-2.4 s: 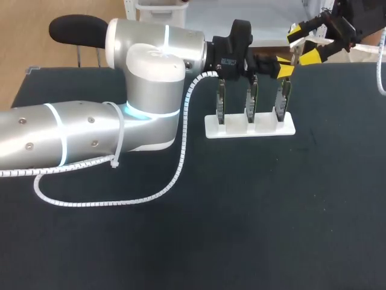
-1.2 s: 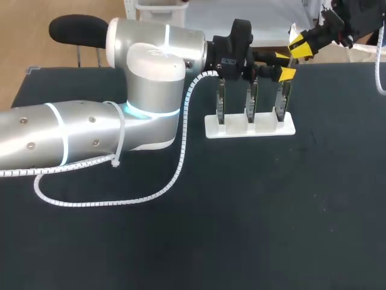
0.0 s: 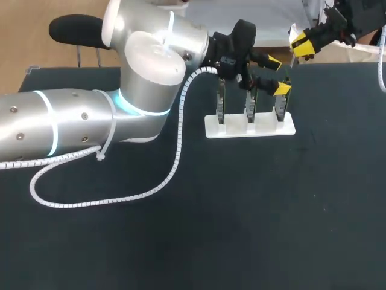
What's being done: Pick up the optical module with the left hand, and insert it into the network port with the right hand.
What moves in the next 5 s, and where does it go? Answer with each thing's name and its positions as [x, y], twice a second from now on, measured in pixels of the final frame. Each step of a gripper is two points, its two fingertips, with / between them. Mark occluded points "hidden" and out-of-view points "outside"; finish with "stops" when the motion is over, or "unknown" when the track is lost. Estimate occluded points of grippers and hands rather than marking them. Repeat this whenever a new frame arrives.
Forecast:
small silver optical module: [294, 57] [294, 57] [294, 57] [294, 57] [294, 58] [293, 60] [292, 63] [290, 65] [289, 67] [288, 69] [288, 70]
robot's right gripper: [294, 51]/[292, 48] [294, 52]/[292, 48] [294, 51]/[292, 48] [294, 52]/[292, 48] [293, 52]/[292, 49] [293, 54]/[291, 50] [292, 59]/[290, 56] [289, 62]/[287, 58] [288, 63]/[286, 59] stops

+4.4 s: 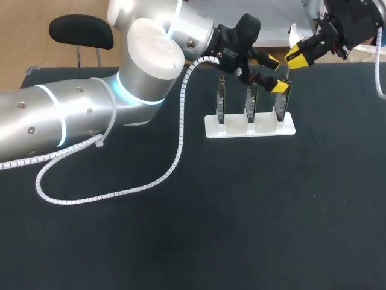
small silver optical module: [288, 68] [288, 69] [288, 71] [287, 74] [286, 76] [287, 77] [289, 71] [288, 72] [287, 74] stops
robot's right gripper: [288, 64]/[286, 61] [288, 64]/[286, 61] [287, 66]/[286, 63] [287, 70]/[285, 66] [287, 73]/[285, 69] [287, 73]/[286, 69] [290, 66]/[289, 63] [289, 67]/[288, 64] [288, 70]/[287, 66] [288, 72]/[287, 69] [288, 73]/[286, 68]

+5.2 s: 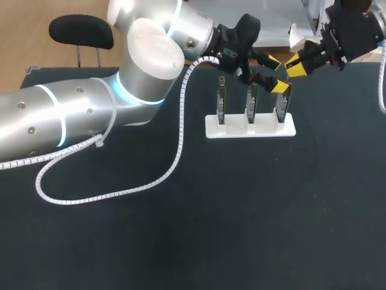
small silver optical module: [287, 77] [287, 77] [287, 77] [287, 77] [287, 77] [287, 77] [287, 78] [287, 80] [286, 83] stops
robot's right gripper: [288, 72]/[287, 68] [289, 72]/[286, 63] [298, 63]/[295, 54] [304, 58]/[304, 56] [295, 56]/[295, 56] [288, 61]/[288, 61] [288, 63]/[287, 63] [287, 67]/[287, 67] [287, 69]/[286, 69] [286, 72]/[286, 71] [285, 73]/[285, 73]

